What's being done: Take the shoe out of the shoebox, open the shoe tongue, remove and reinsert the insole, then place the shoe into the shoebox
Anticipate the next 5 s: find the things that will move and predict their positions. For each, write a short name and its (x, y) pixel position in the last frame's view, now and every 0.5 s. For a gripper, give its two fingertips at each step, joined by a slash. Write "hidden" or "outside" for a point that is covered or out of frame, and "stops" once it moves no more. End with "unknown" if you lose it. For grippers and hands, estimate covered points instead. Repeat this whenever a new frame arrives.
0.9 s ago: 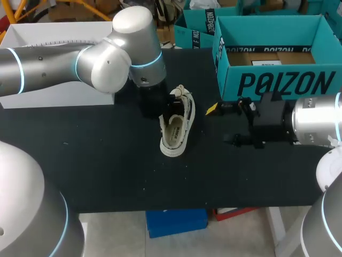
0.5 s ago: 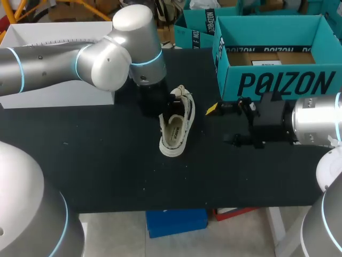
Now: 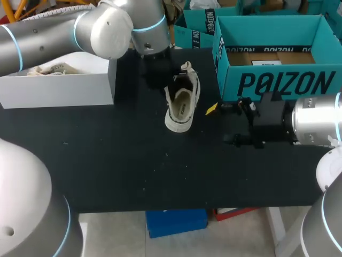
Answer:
black and white sneaker: (182, 97) (177, 60) (130, 35) (82, 32) (72, 34) (62, 36) (55, 38) (58, 41) (61, 43) (63, 49) (66, 54)
robot's left gripper: (173, 100)/(172, 100) (171, 66)/(170, 67) (129, 40)/(128, 41) (79, 40)/(78, 41) (74, 42)/(75, 42) (65, 44)/(65, 45) (58, 42)/(58, 43) (62, 43)/(62, 44) (65, 48)/(65, 49) (68, 55)/(68, 56) (69, 58)/(68, 61)

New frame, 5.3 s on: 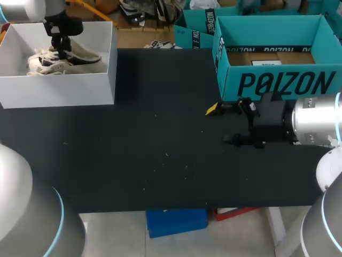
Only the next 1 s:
robot's left gripper: (69, 52)/(67, 62) (67, 35)/(66, 48) (70, 22)/(80, 32)

